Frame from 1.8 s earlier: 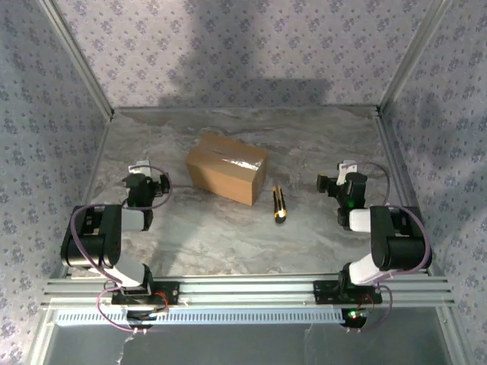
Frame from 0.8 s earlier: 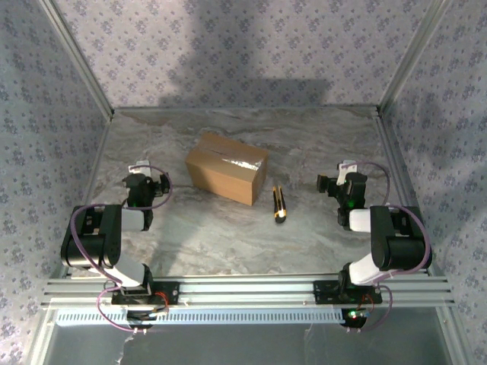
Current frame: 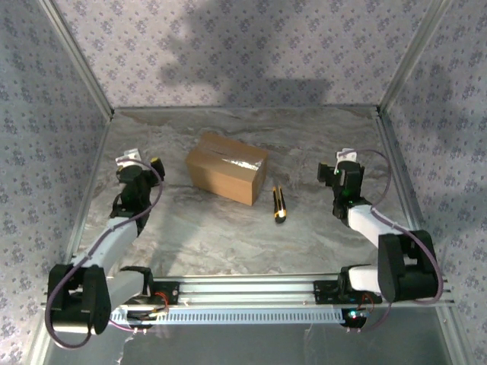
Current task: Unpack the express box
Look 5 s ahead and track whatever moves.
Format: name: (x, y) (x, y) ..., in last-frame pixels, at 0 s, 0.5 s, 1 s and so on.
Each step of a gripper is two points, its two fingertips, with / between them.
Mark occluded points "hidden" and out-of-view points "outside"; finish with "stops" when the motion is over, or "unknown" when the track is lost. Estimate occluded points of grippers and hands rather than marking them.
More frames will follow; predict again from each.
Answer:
yellow and black utility knife: (279, 202) (279, 202) (279, 202) (279, 202) (279, 202) (279, 202) (279, 202) (280, 201) (283, 192) (282, 176) (274, 167)
robot's left gripper: (131, 167)/(154, 161) (144, 182)/(163, 173) (164, 194)/(182, 187) (171, 191)/(190, 185) (171, 190)/(190, 183) (170, 190)/(189, 183) (169, 188)/(188, 182) (167, 189)/(186, 183) (175, 180)/(192, 176) (203, 174)/(221, 171) (236, 166)/(253, 164)
robot's right gripper: (326, 164)/(351, 167) (304, 169)/(330, 170) (285, 192)/(310, 192) (277, 205)/(299, 206) (275, 207)/(294, 208) (272, 208)/(289, 208) (274, 209)/(288, 209) (277, 209)/(285, 209) (281, 201)/(290, 201) (285, 187)/(294, 186) (274, 182)/(283, 179)

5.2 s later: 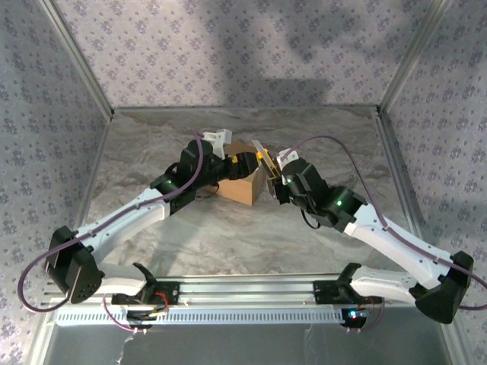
yellow and black utility knife: (269, 166) (268, 163) (265, 163) (265, 162) (265, 161) (261, 155) (248, 143) (235, 131) (233, 122) stops
robot's left gripper: (242, 160)/(258, 158) (251, 157)/(265, 155) (258, 153)/(269, 152) (261, 154)/(270, 153) (265, 152)/(269, 151) (263, 150)/(266, 150) (230, 123)/(233, 123) (224, 112)/(226, 111) (225, 104)/(227, 103) (235, 106)/(237, 106) (235, 108)/(237, 108)
robot's right gripper: (272, 181)/(281, 177) (268, 178)/(277, 175) (265, 179)/(274, 175) (263, 178)/(273, 174) (263, 177)/(272, 173) (259, 175)/(279, 168) (283, 144)/(293, 148) (260, 127)/(265, 128) (251, 127)/(255, 127) (246, 125)/(249, 124) (246, 123)/(248, 123)

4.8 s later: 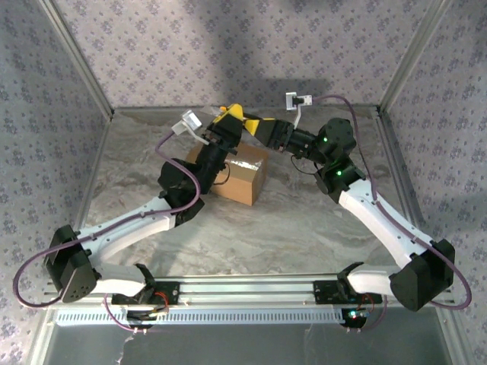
yellow and black utility knife: (234, 119) (234, 122) (233, 125) (232, 124) (230, 124) (231, 125) (233, 124) (239, 122) (258, 117) (278, 112) (288, 121)
robot's left gripper: (236, 106)/(238, 106) (233, 112)/(235, 112) (229, 112)/(231, 113) (228, 112)/(229, 113) (226, 112)/(228, 112) (225, 112)/(226, 113) (231, 122)/(240, 120) (230, 128)/(240, 125) (225, 145)/(237, 141) (182, 157)/(194, 150) (151, 148)/(163, 135)
robot's right gripper: (246, 124)/(248, 123) (246, 122)/(248, 121) (246, 121)/(247, 120) (244, 122)/(245, 121) (243, 124)/(244, 123) (243, 124)/(243, 123) (244, 123)/(246, 123) (245, 123)/(247, 122) (259, 109)/(261, 109) (287, 106)/(290, 108) (297, 118)/(301, 118)

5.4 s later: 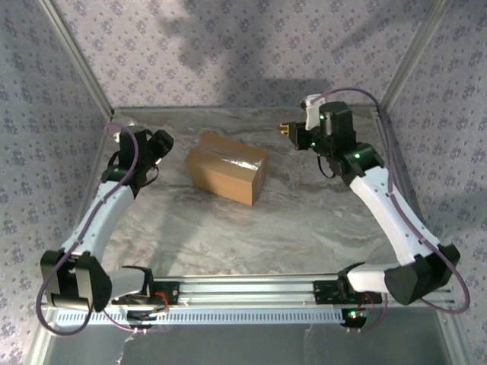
brown cardboard box: (228, 168) (228, 168) (229, 170) (237, 181) (240, 186) stops
yellow and black utility knife: (294, 131) (276, 143) (261, 156) (259, 171) (264, 174) (273, 159) (264, 150) (253, 149) (242, 148) (231, 148) (231, 148)
robot's left gripper: (155, 150)/(166, 138) (169, 149)/(179, 140) (182, 153)/(191, 146) (200, 152)/(209, 147) (200, 152)/(209, 148) (188, 150)/(202, 144) (191, 169)/(206, 161) (196, 172)/(210, 163) (196, 173)/(211, 163) (193, 172)/(207, 162) (192, 171)/(206, 161)
robot's right gripper: (291, 127)/(296, 126) (272, 139)/(276, 136) (259, 146)/(262, 142) (254, 161)/(258, 157) (267, 164)/(271, 161) (271, 151)/(276, 148) (259, 145)/(264, 142) (241, 145)/(245, 141) (230, 142)/(234, 138) stops

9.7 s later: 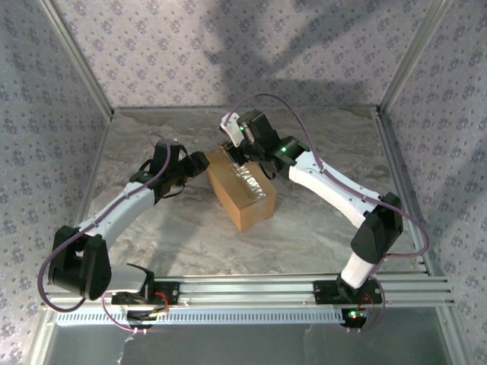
robot's left gripper: (191, 171)/(205, 161) (195, 164)/(208, 155) (196, 163)/(209, 155) (197, 163)/(210, 155) (196, 163)/(210, 155) (196, 163)/(210, 155) (197, 163)/(210, 155) (196, 162)/(210, 155) (196, 158)/(210, 151) (200, 154)/(214, 149) (200, 155)/(214, 149)

